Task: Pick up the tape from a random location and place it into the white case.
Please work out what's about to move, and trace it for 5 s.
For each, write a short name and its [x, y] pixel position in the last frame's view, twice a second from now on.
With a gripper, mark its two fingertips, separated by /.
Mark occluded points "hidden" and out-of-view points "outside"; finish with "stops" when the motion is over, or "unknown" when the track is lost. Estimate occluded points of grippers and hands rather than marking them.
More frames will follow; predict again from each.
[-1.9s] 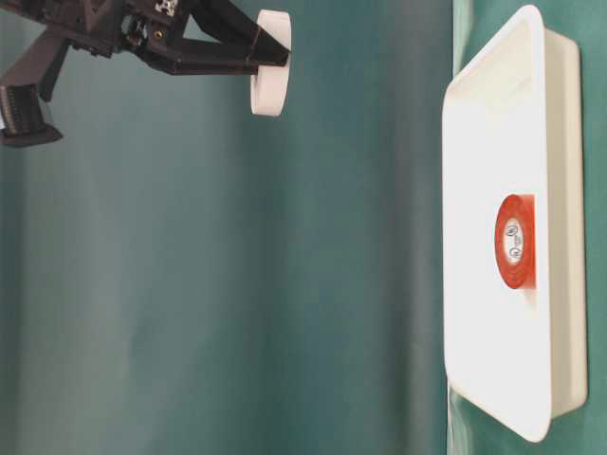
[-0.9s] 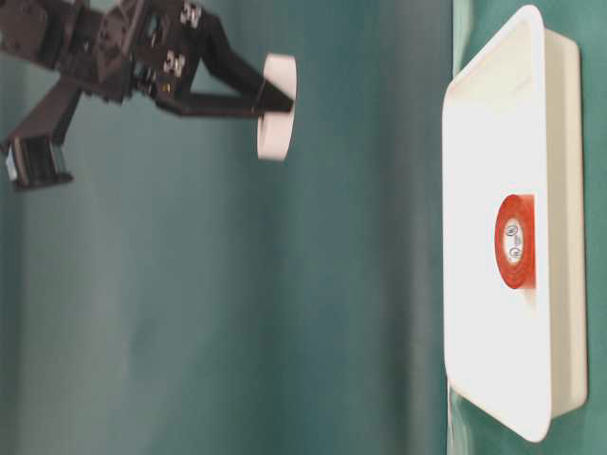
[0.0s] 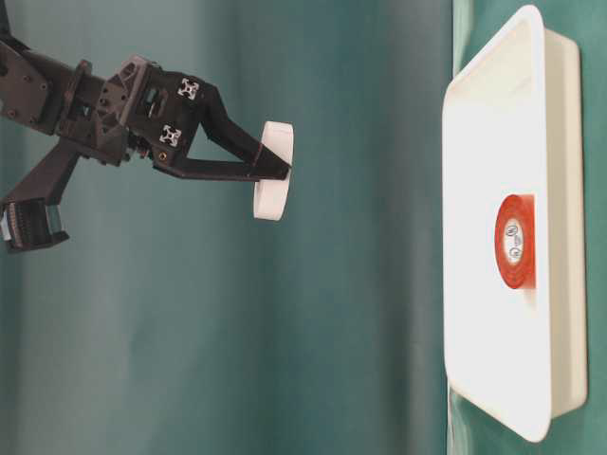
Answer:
white tape roll: [274, 171] [285, 168] [397, 156] [488, 146] [498, 144] [512, 140] stops
right gripper: [289, 172]/[282, 174] [301, 168]/[293, 172] [418, 156]/[409, 159] [515, 145]/[504, 148] [525, 142]/[513, 147] [540, 137]/[520, 142] [491, 130]/[469, 135] [355, 125]/[328, 131] [322, 128]/[293, 140] [329, 134]/[298, 152] [341, 115]/[320, 130]

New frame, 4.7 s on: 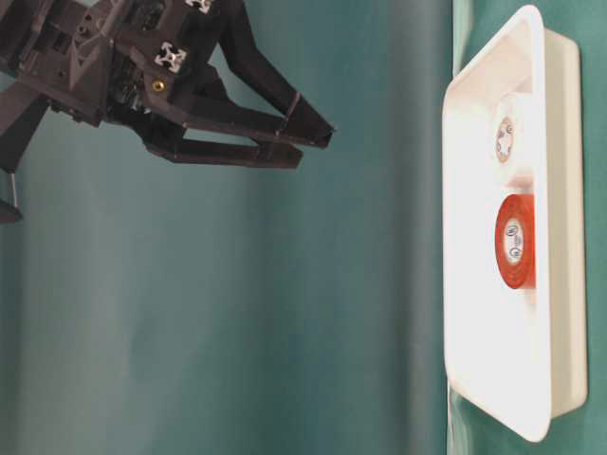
right gripper: [332, 136]/[301, 158] [349, 97]/[336, 106] [367, 58]/[372, 53] [384, 19]/[407, 1] [387, 22]/[411, 0] [382, 27]/[408, 0] [376, 30]/[406, 0] [377, 30]/[407, 0] stops

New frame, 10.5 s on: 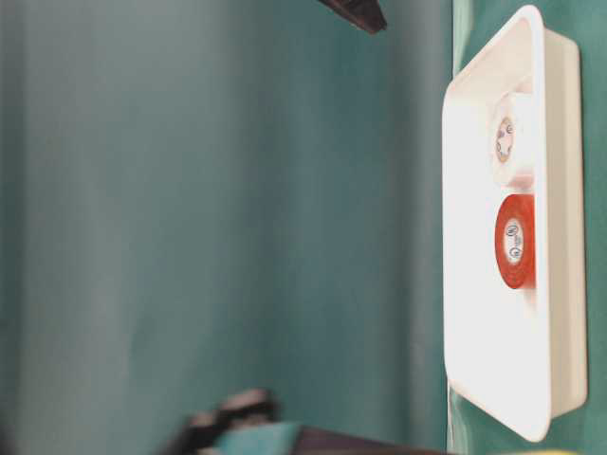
yellow tape roll: [544, 453] [272, 453] [273, 453] [278, 453] [279, 453] [258, 425] [277, 319] [278, 315] [285, 319] [286, 324] [286, 324]
left gripper: outside outside outside outside outside [275, 438]/[266, 384] [282, 316]/[279, 306] [285, 316]/[282, 309] [292, 320]/[289, 315] [294, 326]/[291, 320] [294, 326]/[291, 320]

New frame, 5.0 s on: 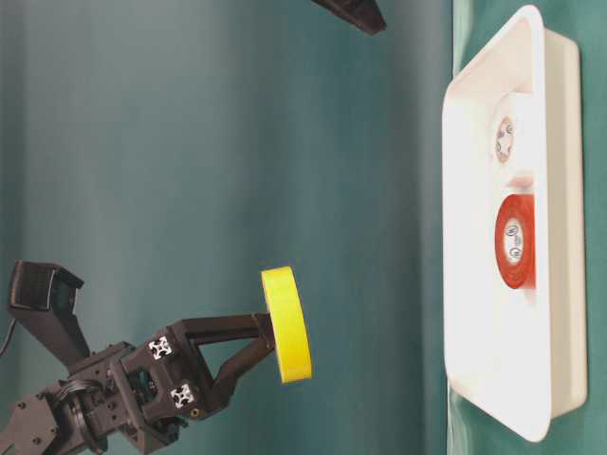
yellow tape roll: [286, 324] [410, 330] [506, 326] [510, 329] [518, 333] stops
right gripper: [383, 29]/[413, 0] [383, 29]/[413, 0] [382, 29]/[413, 0] [382, 29]/[413, 0] [382, 29]/[413, 0] [382, 29]/[413, 0] [380, 32]/[409, 0] [374, 35]/[402, 2] [371, 36]/[400, 4] [358, 32]/[386, 1] [316, 20]/[344, 0]
left gripper: [294, 326]/[291, 320] [417, 331]/[414, 326] [513, 328]/[508, 323] [517, 329]/[511, 324] [521, 328]/[507, 323] [470, 330]/[453, 325] [366, 338]/[349, 332] [342, 341]/[324, 334] [348, 338]/[327, 318] [328, 375]/[310, 347] [277, 428]/[266, 399]

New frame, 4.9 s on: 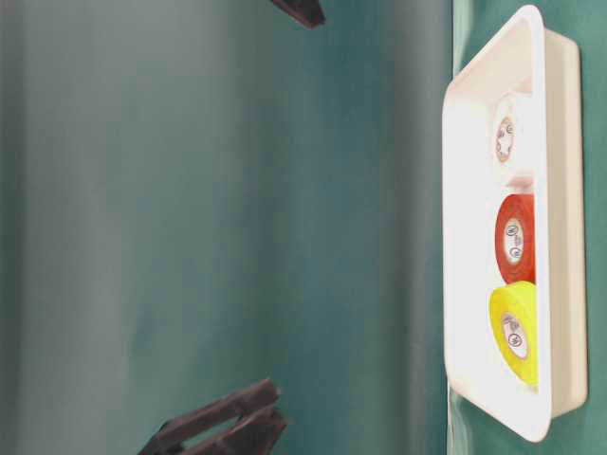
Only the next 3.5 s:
right gripper: [322, 22]/[349, 0] [294, 15]/[323, 0] [289, 13]/[318, 0] [285, 12]/[314, 0] [276, 17]/[304, 0] [264, 20]/[292, 0] [257, 20]/[286, 0] [225, 10]/[253, 0]
left gripper: [286, 421]/[276, 388] [242, 453]/[229, 443] outside outside outside outside outside outside

